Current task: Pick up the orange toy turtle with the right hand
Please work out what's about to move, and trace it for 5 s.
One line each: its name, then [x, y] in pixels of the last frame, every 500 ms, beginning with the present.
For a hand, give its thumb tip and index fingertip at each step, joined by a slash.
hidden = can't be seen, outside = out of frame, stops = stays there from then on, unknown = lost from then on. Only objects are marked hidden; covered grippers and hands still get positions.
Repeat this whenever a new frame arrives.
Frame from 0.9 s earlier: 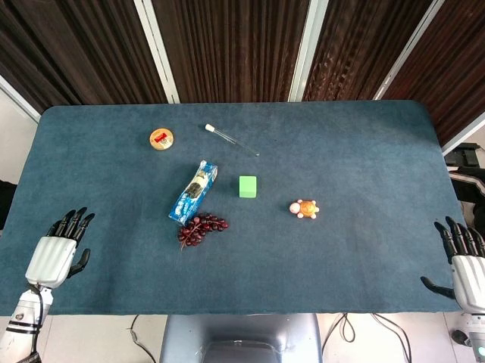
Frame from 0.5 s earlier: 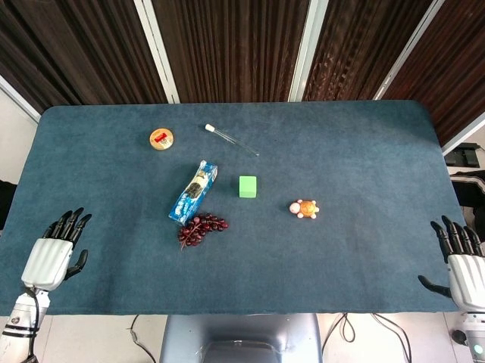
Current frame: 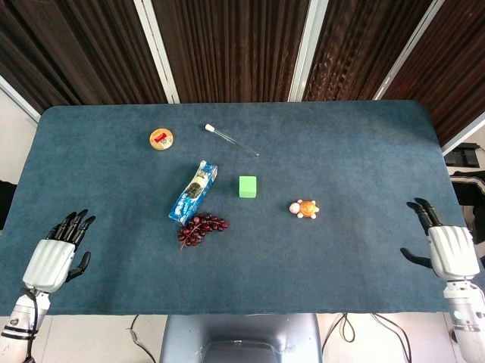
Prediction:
orange toy turtle: [305, 209] [305, 209] [305, 209] [305, 209] [306, 209] [307, 208] [310, 209] [319, 197] [324, 208] stops
left hand: [89, 253]/[95, 217] [89, 255]/[96, 220] [88, 256]/[96, 222] [89, 258]/[96, 225] stops
right hand: [401, 249]/[407, 203] [365, 210]/[364, 192] [344, 213]/[343, 192] [323, 216]/[321, 195] [311, 217]/[309, 199] [309, 215]/[308, 201] [312, 216]/[311, 203] [318, 225]/[317, 180] [319, 221]/[319, 189] [321, 219]/[323, 198] [324, 215]/[324, 201]

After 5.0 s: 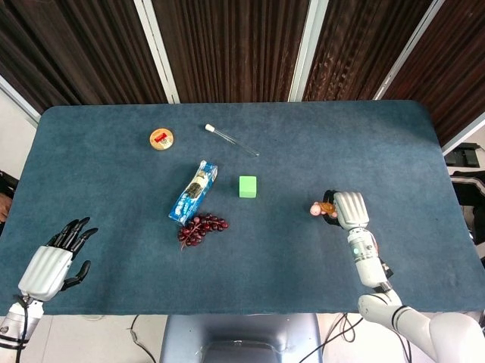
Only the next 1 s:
right hand: [324, 215]/[324, 201] [323, 215]/[321, 201] [324, 226]/[321, 192]

